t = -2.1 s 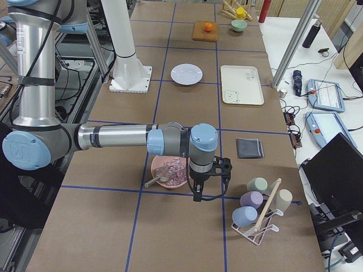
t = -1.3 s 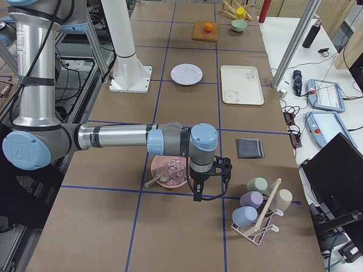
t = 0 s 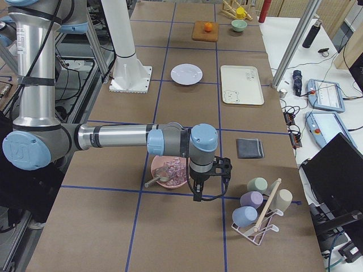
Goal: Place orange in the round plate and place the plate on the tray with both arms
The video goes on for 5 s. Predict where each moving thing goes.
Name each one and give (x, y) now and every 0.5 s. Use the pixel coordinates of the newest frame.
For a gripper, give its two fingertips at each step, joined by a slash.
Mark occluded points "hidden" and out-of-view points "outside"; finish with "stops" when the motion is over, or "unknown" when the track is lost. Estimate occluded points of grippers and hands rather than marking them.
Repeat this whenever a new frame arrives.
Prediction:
orange: (208, 27) (208, 27) (208, 27) (208, 27) (208, 27) (210, 26) (212, 26) (208, 34) (198, 52) (188, 69) (188, 72)
robot's left gripper: outside/(207, 3) outside/(209, 4) (210, 10)/(210, 15) (207, 22)/(208, 27) (207, 25)/(207, 30) (207, 28)/(207, 33) (209, 27)/(209, 31) (207, 38)/(209, 43) (189, 60)/(191, 65) (186, 70)/(188, 76) (186, 72)/(188, 78)
robot's right gripper: (199, 178)/(197, 198) (199, 178)/(198, 198) (199, 177)/(198, 197) (199, 175)/(198, 195) (199, 175)/(198, 194) (199, 174)/(199, 194) (203, 169)/(204, 188) (203, 163)/(205, 181) (203, 157)/(204, 176) (207, 150)/(208, 169) (209, 145)/(210, 163)

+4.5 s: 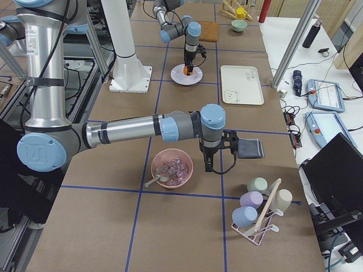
robot's left gripper: (186, 70)/(188, 76) (186, 72)/(188, 78) (187, 68)/(189, 76) (199, 50)/(201, 57) (209, 39)/(212, 46) (212, 34)/(215, 41) stops
robot's right gripper: (207, 150)/(208, 169) (209, 145)/(210, 163) (211, 132)/(212, 150) (214, 112)/(212, 128) (208, 89)/(203, 103) (196, 81)/(191, 94) (192, 74)/(188, 86) (192, 75)/(187, 88) (192, 74)/(188, 86) (192, 74)/(187, 86) (191, 72)/(187, 84)

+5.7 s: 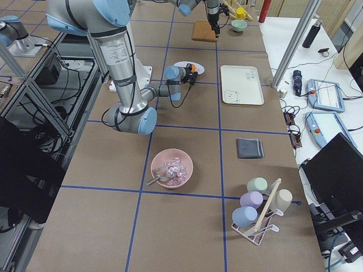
orange: (191, 68) (213, 69) (235, 70) (244, 74) (246, 79) (246, 80) hidden hidden (246, 80) stops
white round plate: (189, 69) (210, 69) (231, 69) (238, 75) (240, 80) stops
robot's left gripper: (213, 32)/(217, 39) (218, 23)/(222, 30) (220, 20)/(224, 27) (221, 19)/(224, 26) (221, 18)/(224, 26) (221, 17)/(225, 24) (221, 7)/(222, 14) outside/(213, 1) outside outside/(203, 1) outside/(201, 3)
robot's right gripper: (192, 73)/(191, 75) (206, 66)/(205, 67) (229, 73)/(229, 74) (241, 79)/(241, 80) (240, 83)/(239, 85) (236, 92)/(233, 102) (234, 119)/(234, 133) (216, 172)/(222, 191) (208, 180)/(212, 200) (207, 172)/(209, 192) (205, 173)/(206, 193)

